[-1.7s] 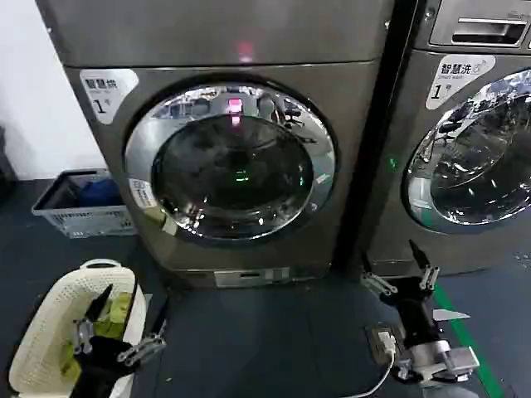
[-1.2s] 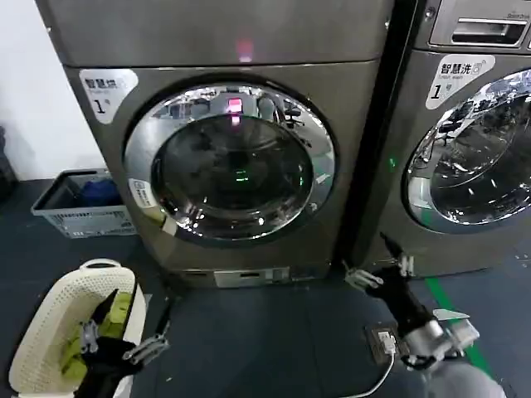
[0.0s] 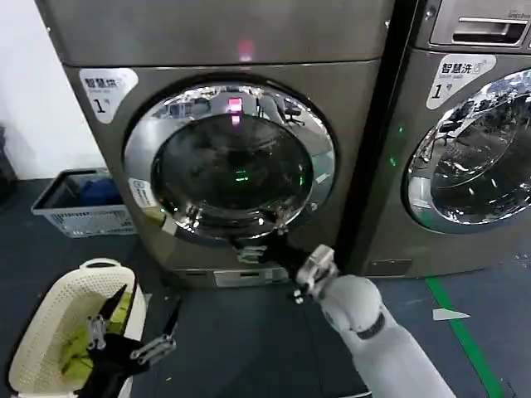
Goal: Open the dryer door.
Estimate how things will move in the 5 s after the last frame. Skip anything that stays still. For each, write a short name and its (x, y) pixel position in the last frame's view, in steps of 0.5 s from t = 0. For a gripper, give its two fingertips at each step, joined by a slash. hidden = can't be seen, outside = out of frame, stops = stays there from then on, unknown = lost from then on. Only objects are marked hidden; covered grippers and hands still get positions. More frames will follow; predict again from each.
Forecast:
round chrome-rimmed glass dryer door: (230, 163) (230, 163) (230, 163) (230, 163) (230, 163) (230, 163) (227, 165) (222, 171) (218, 178) (218, 186) (222, 194)
left gripper: (126, 284)/(181, 298) (127, 284)/(180, 298) (127, 284)/(180, 298) (127, 283)/(180, 297) (128, 282)/(181, 297) (128, 281)/(182, 296) (127, 281)/(181, 296) (118, 283)/(170, 297) (76, 278)/(127, 288) (29, 260)/(83, 262) (35, 237)/(85, 240)
right gripper: (228, 238)/(258, 208) (202, 234)/(233, 202) (178, 229)/(211, 196) (158, 223)/(191, 190) (144, 221)/(173, 187) (135, 221)/(162, 187) (126, 230)/(154, 193) (109, 246)/(142, 203) (107, 264)/(141, 214) (107, 276)/(144, 221) (122, 291)/(153, 232)

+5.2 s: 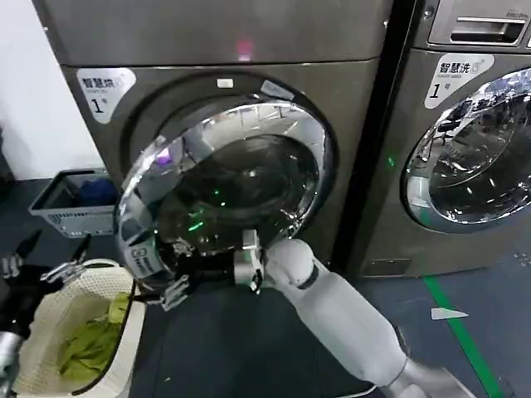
round chrome-rimmed glass dryer door: (222, 198) (224, 206) (232, 218) (239, 227) (243, 230) (244, 231) (244, 231) (268, 241) (299, 254) (339, 260) (385, 260)
left gripper: (41, 230)/(90, 234) (55, 219)/(104, 226) (76, 209)/(122, 217) (102, 202)/(144, 213) (134, 204)/(172, 221) (161, 211)/(192, 237) (181, 215)/(208, 248) (212, 225)/(236, 263) (245, 237)/(268, 280) (287, 246)/(309, 290) (333, 252)/(357, 298)
right gripper: (129, 298)/(157, 237) (141, 319)/(164, 255) (163, 345)/(181, 276) (198, 368)/(204, 297) (238, 376)/(228, 308) (297, 352)/(281, 290) (355, 304)/(356, 255) outside outside outside outside

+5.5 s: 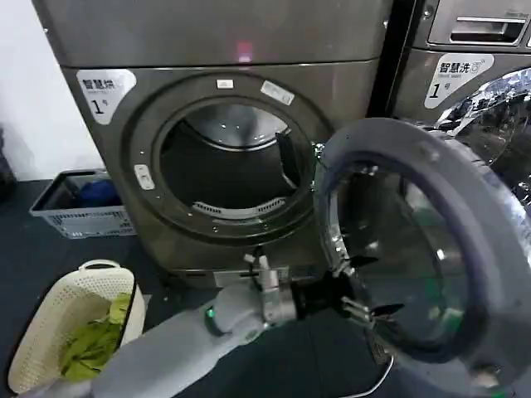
round chrome-rimmed glass dryer door: (431, 260) (432, 239) (433, 218) (434, 201) stops
left gripper: (379, 259)/(405, 305) (398, 245)/(425, 288) (417, 231)/(446, 271) (430, 220)/(460, 257) (421, 214)/(450, 251) (412, 209)/(440, 245) (401, 206)/(427, 241) (373, 196)/(397, 232) (332, 199)/(351, 241) (262, 226)/(277, 267) (192, 253)/(202, 292)

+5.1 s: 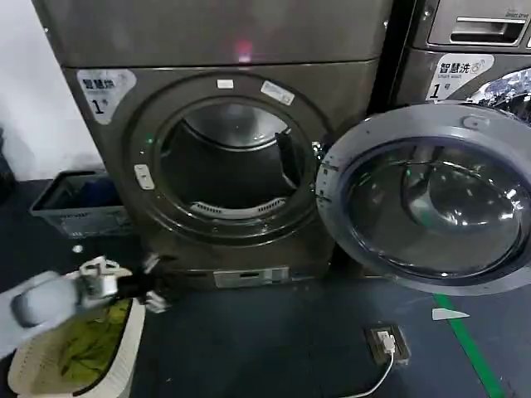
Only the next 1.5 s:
left gripper: (178, 258)/(187, 297) (91, 285)/(95, 329) (65, 297)/(66, 340) (55, 305)/(53, 349)

